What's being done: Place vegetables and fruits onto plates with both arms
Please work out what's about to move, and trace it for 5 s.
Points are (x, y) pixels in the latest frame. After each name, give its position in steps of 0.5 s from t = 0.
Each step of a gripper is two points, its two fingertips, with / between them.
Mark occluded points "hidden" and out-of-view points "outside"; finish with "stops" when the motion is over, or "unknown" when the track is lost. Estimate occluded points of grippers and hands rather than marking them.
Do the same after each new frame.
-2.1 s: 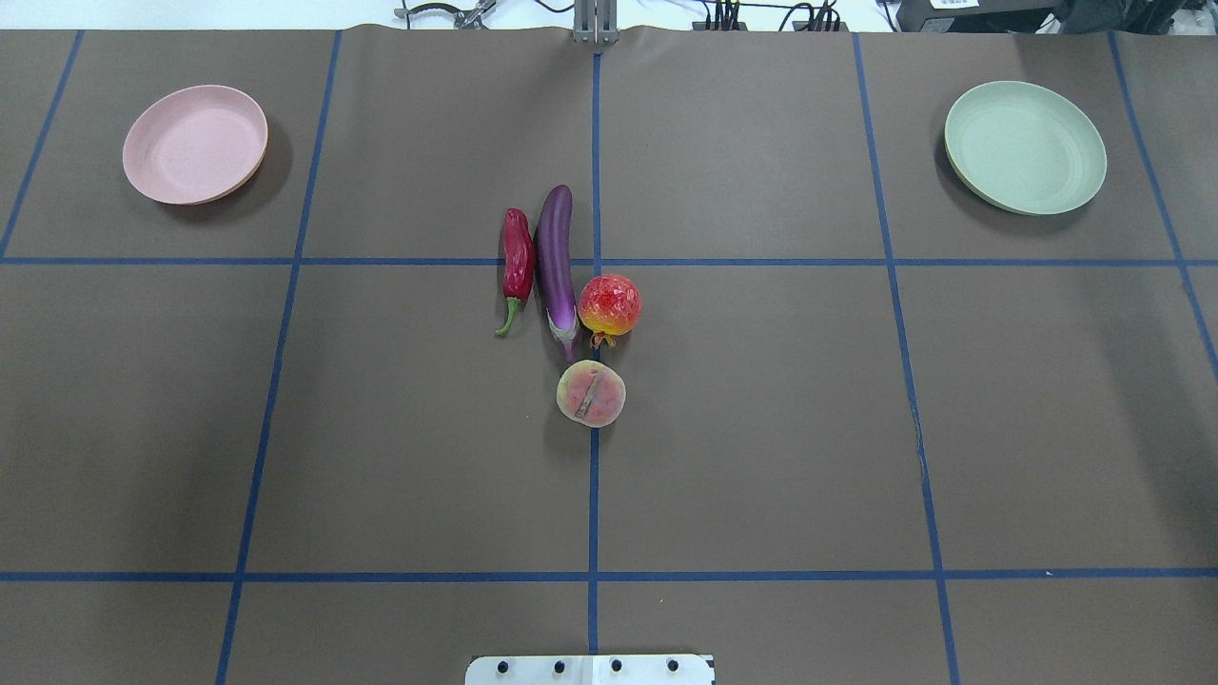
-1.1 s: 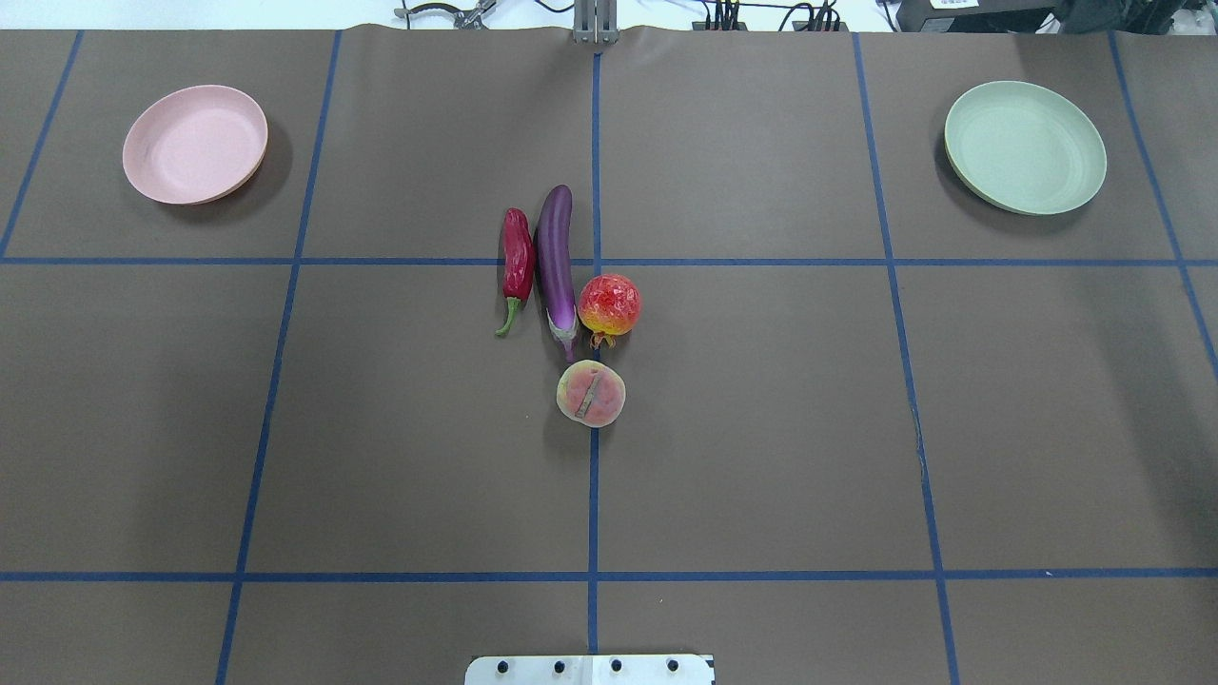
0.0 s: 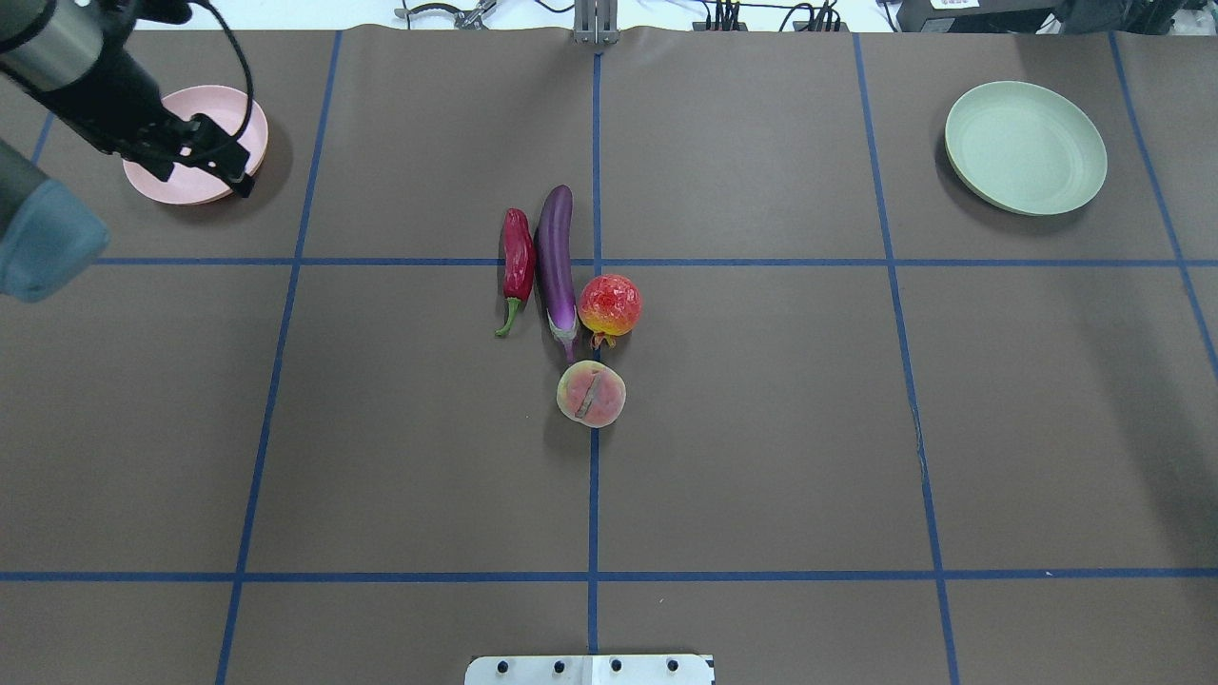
red chili pepper: (516, 264) (516, 264) (516, 264) (509, 267) (506, 268) (502, 254) (493, 224) (443, 162) (359, 83) (214, 43) (189, 63)
robot's left gripper: (171, 174)/(244, 190) (343, 190)/(413, 193) (453, 231)/(519, 231) (477, 246)/(529, 247) (485, 255)/(532, 255) (495, 266)/(536, 267) (501, 261)/(524, 262) (440, 163)/(462, 161) (312, 74)/(335, 72) (205, 58)/(229, 59) (145, 78)/(169, 81)
robot's right gripper: outside outside outside (1206, 176)/outside (1186, 159)/outside (1175, 157)/outside (1115, 144)/(1188, 161) (1004, 138)/(1078, 154) (844, 155)/(921, 174) (708, 183)/(785, 201) (627, 208)/(701, 224)

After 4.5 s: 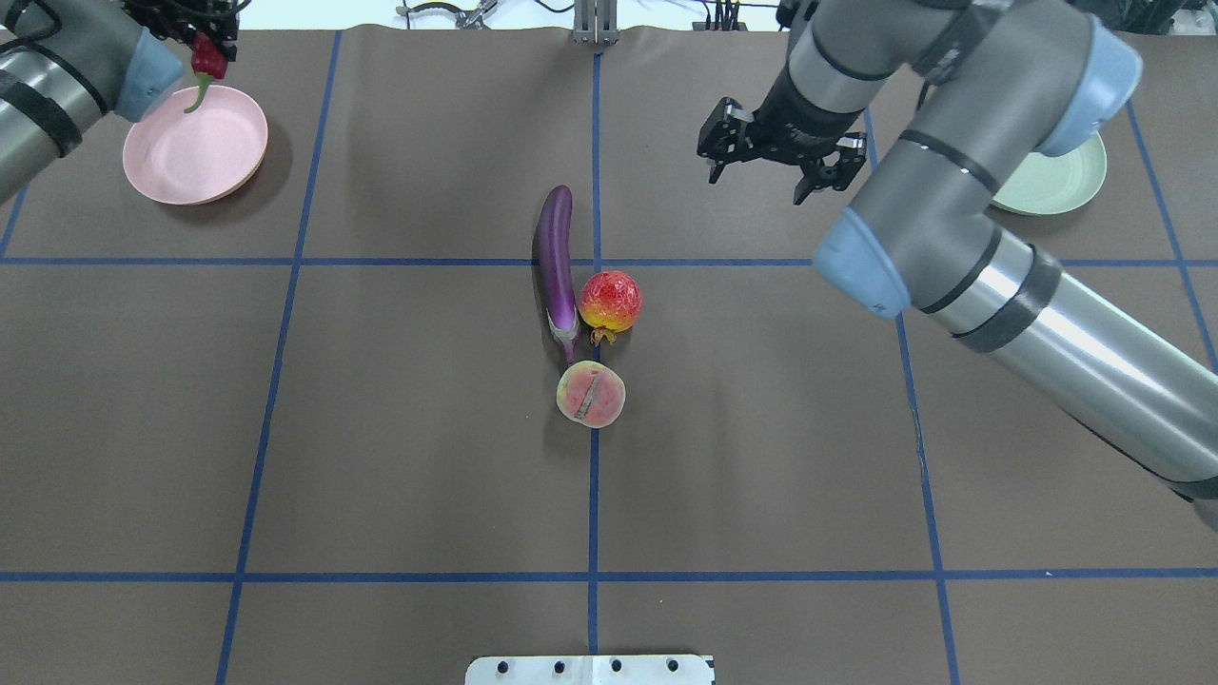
red chili pepper: (211, 42) (188, 63) (166, 84) (174, 102) (196, 114) stops
red pomegranate: (611, 303) (611, 303) (611, 303) (611, 303) (611, 303) (611, 303) (613, 301) (621, 249) (666, 174) (749, 106) (831, 53)
robot's left gripper: (203, 58)/(227, 59) (144, 78)/(169, 81) (149, 95)/(173, 100) (147, 98)/(171, 104) (128, 87)/(187, 102) (122, 81)/(192, 98) (125, 79)/(195, 96) (146, 75)/(215, 88) (263, 98)/(328, 101) (430, 151)/(494, 143) (504, 191)/(568, 183)
robot's right gripper: (707, 183)/(783, 202) (626, 208)/(699, 225) (599, 242)/(670, 255) (590, 266)/(660, 277) (584, 282)/(652, 291) (581, 301)/(648, 309) (584, 307)/(640, 313) (583, 264)/(637, 274) (618, 158)/(675, 178) (700, 78)/(758, 100) (799, 51)/(859, 63)

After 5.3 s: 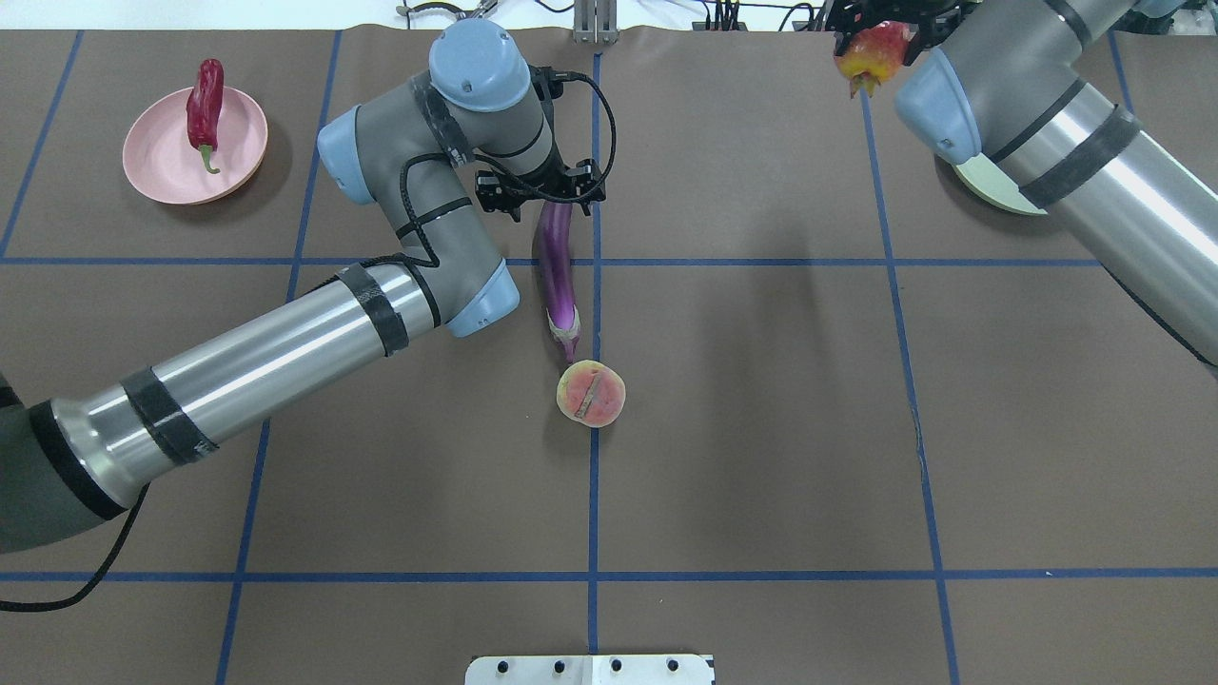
purple eggplant: (556, 268) (561, 268) (565, 268) (535, 218) (468, 139) (377, 69) (283, 61) (220, 91) (207, 114) (212, 136) (215, 145)
red pomegranate: (874, 53) (899, 71) (935, 82) (991, 89) (1016, 114) (1007, 142) (1001, 147) (1001, 147) hidden hidden hidden
robot's left gripper: (519, 212)/(583, 207) (533, 236)/(588, 233) (550, 242)/(577, 240) (531, 205)/(557, 202) (463, 122)/(491, 120) (374, 43)/(403, 44) (281, 29)/(310, 33) (214, 54)/(242, 60) (199, 81)/(227, 88) (217, 110)/(244, 117) (206, 114)/(241, 125)
robot's right gripper: (835, 54)/(896, 63) (869, 74)/(927, 81) (902, 88)/(959, 92) (964, 93)/(1020, 93) (995, 124)/(1048, 123) (976, 146)/(1037, 145) (938, 126)/(1005, 130) (870, 112)/(942, 126) (787, 155)/(859, 176) (744, 194)/(818, 215) (714, 227)/(787, 249)

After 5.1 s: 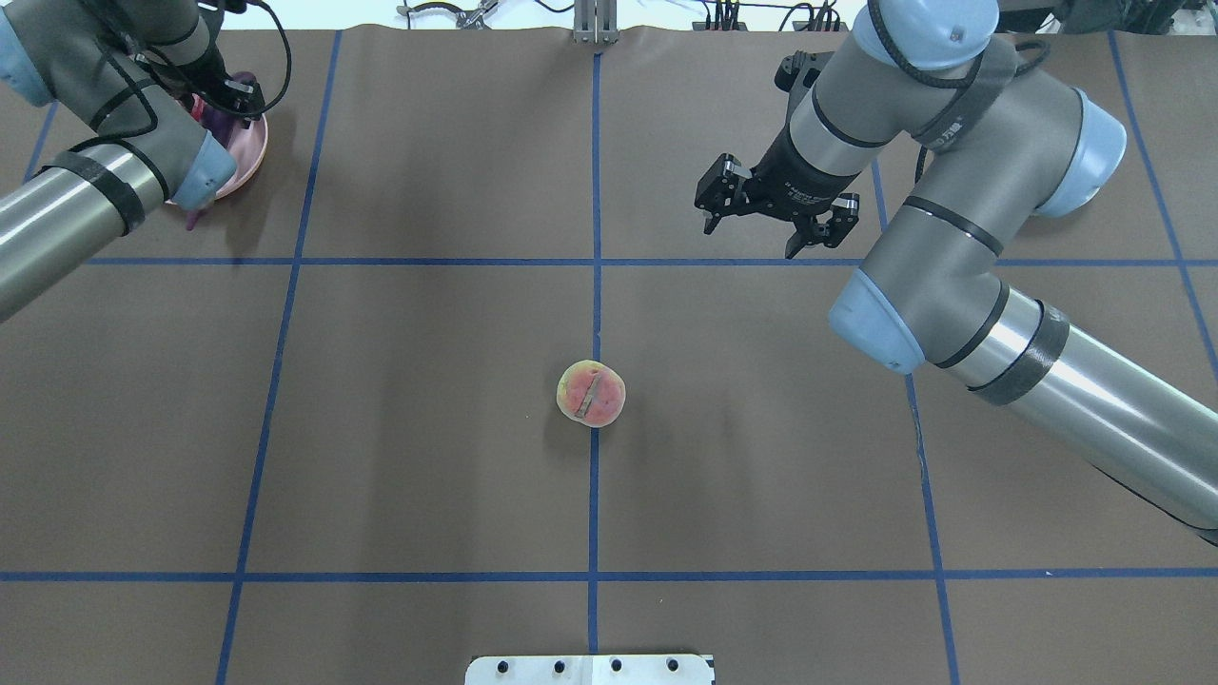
pink and yellow peach: (590, 394) (590, 394) (590, 394) (590, 394) (590, 394) (590, 394) (590, 394) (590, 395) (590, 393) (586, 364) (606, 303)
robot's left gripper: (200, 111)/(243, 124) (181, 84)/(248, 104) (178, 71)/(245, 89) (179, 67)/(246, 85) (178, 67)/(245, 84) (178, 67)/(245, 85) (178, 68)/(245, 85) (180, 61)/(248, 78) (156, 50)/(226, 63) (60, 57)/(135, 73) outside/(10, 132)
robot's right gripper: (706, 233)/(780, 255) (629, 286)/(705, 307) (575, 328)/(651, 346) (554, 348)/(629, 364) (551, 366)/(625, 380) (558, 374)/(630, 387) (559, 381)/(630, 394) (557, 390)/(624, 401) (557, 392)/(619, 402) (550, 366)/(613, 379) (571, 294)/(637, 313)

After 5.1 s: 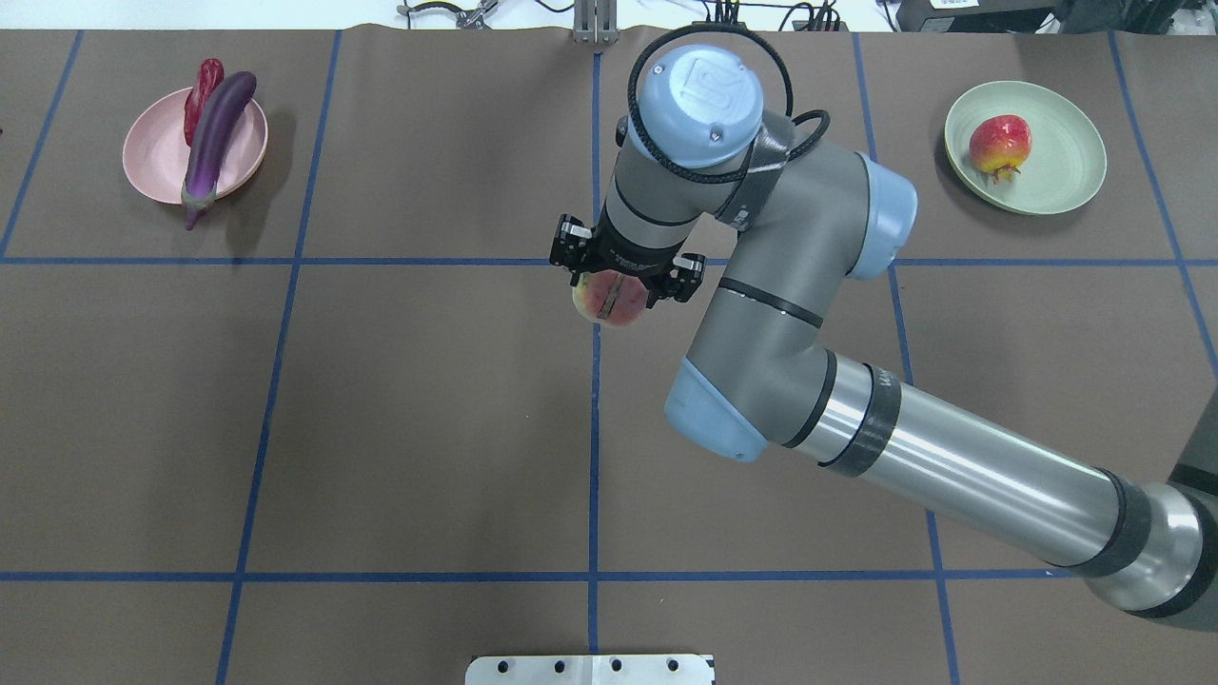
pink and yellow peach: (611, 291) (735, 190) (878, 125) (1055, 86) (1080, 77) (1089, 79) (1073, 101) (1061, 122) stops
robot's right gripper: (581, 280)/(648, 299) (710, 175)/(776, 190) (891, 117)/(956, 119) (1020, 91)/(1080, 88) (1051, 87)/(1106, 82) (1064, 81)/(1123, 71) (1035, 115)/(1092, 101) (1028, 136)/(1083, 119) (1041, 103)/(1108, 86) (1139, 110)/(1210, 103) outside

